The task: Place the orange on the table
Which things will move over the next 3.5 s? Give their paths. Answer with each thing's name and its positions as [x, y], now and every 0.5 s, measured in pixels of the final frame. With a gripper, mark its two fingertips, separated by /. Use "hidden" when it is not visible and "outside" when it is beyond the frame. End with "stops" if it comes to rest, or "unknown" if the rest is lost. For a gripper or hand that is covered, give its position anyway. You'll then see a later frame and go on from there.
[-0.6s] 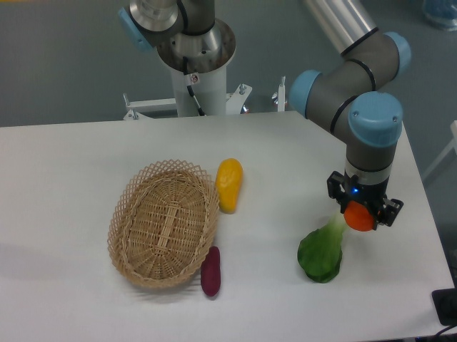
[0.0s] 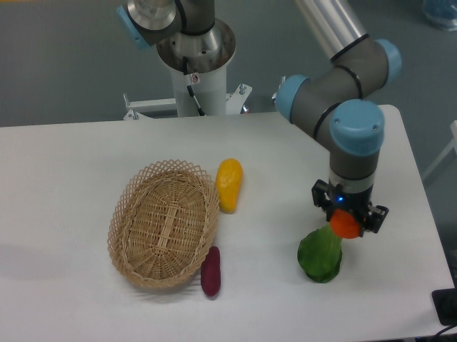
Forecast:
orange: [346, 222] [323, 236] [301, 249] [282, 261] [278, 268] [274, 273] stops
gripper: [361, 231]/[334, 218] [338, 241]/[311, 230] [313, 255]/[288, 244] [293, 271]/[267, 260] [293, 273]/[258, 259] [290, 255]/[254, 241] [352, 227]/[312, 215] [384, 211]/[343, 198]

